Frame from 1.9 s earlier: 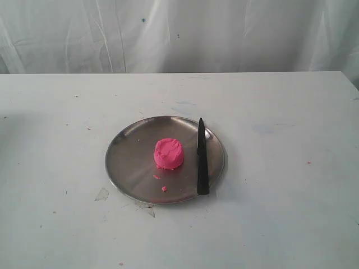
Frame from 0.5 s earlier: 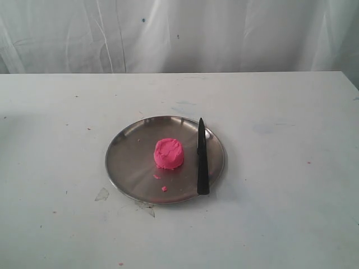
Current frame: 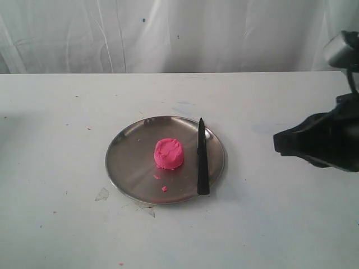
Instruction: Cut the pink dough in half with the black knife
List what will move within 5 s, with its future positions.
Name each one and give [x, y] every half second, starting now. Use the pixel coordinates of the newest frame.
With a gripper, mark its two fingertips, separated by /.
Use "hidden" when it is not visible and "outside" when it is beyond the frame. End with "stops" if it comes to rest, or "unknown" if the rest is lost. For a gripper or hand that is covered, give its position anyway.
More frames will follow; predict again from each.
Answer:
black knife: [203, 159] [203, 159] [203, 159] [203, 159] [203, 159] [203, 158] [203, 158] [203, 156] [208, 138] [213, 122] [217, 116]
robot's right gripper: [278, 145]/[278, 144] [237, 151]/[250, 157] [205, 156]/[222, 163] [194, 162]/[211, 167] [188, 167]/[205, 170] [189, 167]/[204, 172] [194, 170]/[202, 173] [194, 166]/[201, 169] [197, 120]/[203, 121] [215, 126]/[222, 126] [220, 113]/[229, 112]

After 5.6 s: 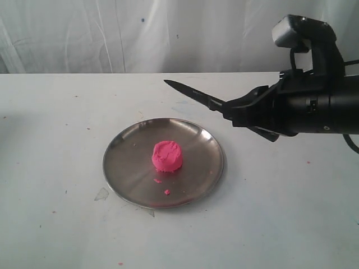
black knife: [222, 109] [217, 113] [215, 113] [210, 103] [206, 103] [203, 109] [201, 110] [199, 102] [209, 106] [222, 112] [218, 134]
robot's left gripper: outside outside [83, 140]/[85, 140] [141, 116]/[142, 116] [181, 107]/[182, 108] [183, 104]/[184, 105] [188, 101]/[189, 101] [188, 101]/[189, 102] [188, 111]/[189, 112] [124, 79]/[126, 79] [50, 105]/[53, 106]
robot's right gripper: [224, 110]/[233, 109] [219, 115]/[227, 113] [218, 116]/[226, 114] [214, 105]/[222, 105] [209, 105]/[217, 104] [205, 114]/[212, 113] [202, 121]/[210, 121] [200, 118]/[207, 118] [201, 111]/[209, 112] [225, 119]/[233, 117] [220, 150]/[228, 148]

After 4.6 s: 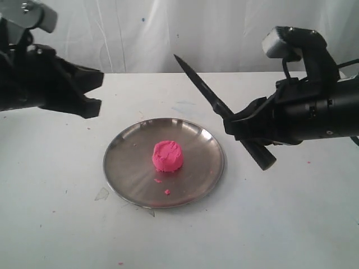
black knife: [224, 113] [217, 136] [209, 147] [200, 150] [195, 156] [194, 157] [191, 160] stops
robot's left gripper: [102, 77]/[104, 78] [51, 118]/[53, 119] [53, 123]/[55, 123] [84, 129]/[86, 129] [106, 137]/[108, 137] [119, 131]/[121, 131] [126, 136]/[128, 136] [146, 114]/[147, 114] [156, 131]/[157, 131] [157, 133]/[158, 133] [152, 114]/[154, 114]
robot's right gripper: [226, 126]/[234, 124] [215, 155]/[222, 152] [211, 157]/[218, 153] [200, 166]/[207, 161] [196, 170]/[203, 166] [195, 168]/[202, 163] [193, 171]/[200, 167] stops

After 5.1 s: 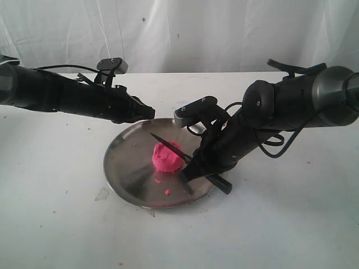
robot's left gripper: [154, 116]/[155, 116] [159, 128]/[160, 127] [160, 132]/[161, 132] [160, 132]/[162, 132] [161, 135]/[162, 135] [160, 130]/[162, 130] [161, 126]/[162, 126] [163, 138]/[164, 138] [158, 127]/[159, 127] [149, 121]/[150, 121] [151, 135]/[152, 135]
robot's right gripper: [194, 174]/[200, 169] [194, 174]/[200, 169] [194, 174]/[200, 170] [194, 174]/[200, 170] [193, 178]/[199, 174] stops

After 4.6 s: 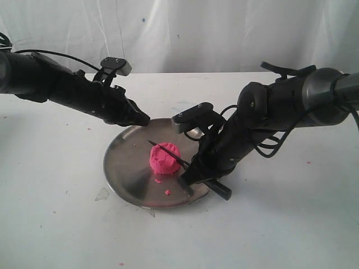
robot's left gripper: [148, 122]/[150, 122] [151, 136]/[152, 136] [154, 135]/[156, 135] [154, 140]/[155, 140] [154, 143]/[155, 143] [154, 144]/[155, 144] stops
robot's right gripper: [193, 180]/[199, 176] [193, 180]/[199, 176] [193, 180]/[199, 176] [193, 180]/[199, 176] [193, 178]/[199, 174] [193, 179]/[199, 174] [194, 186]/[200, 181] [193, 180]/[199, 176] [194, 188]/[200, 183] [192, 184]/[198, 179] [192, 183]/[198, 178]

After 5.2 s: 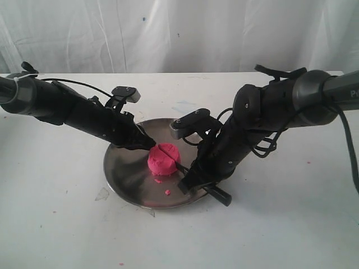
black knife: [190, 175] [190, 175] [190, 175] [190, 175] [192, 175] [197, 175] [196, 179] [192, 183] [193, 178] [201, 169] [201, 165]
robot's left gripper: [154, 147]/[156, 147] [155, 147]/[156, 147] [155, 147]/[156, 147] [155, 147]/[156, 147] [144, 121]/[146, 121] stops
robot's right gripper: [193, 187]/[199, 183] [192, 187]/[198, 183] [192, 183]/[198, 178] [193, 188]/[199, 184] [195, 189]/[201, 184] [205, 187]/[210, 183] [200, 191]/[206, 187] [196, 195]/[202, 190] [196, 191]/[201, 186] [206, 181]/[211, 176] [203, 173]/[209, 169]

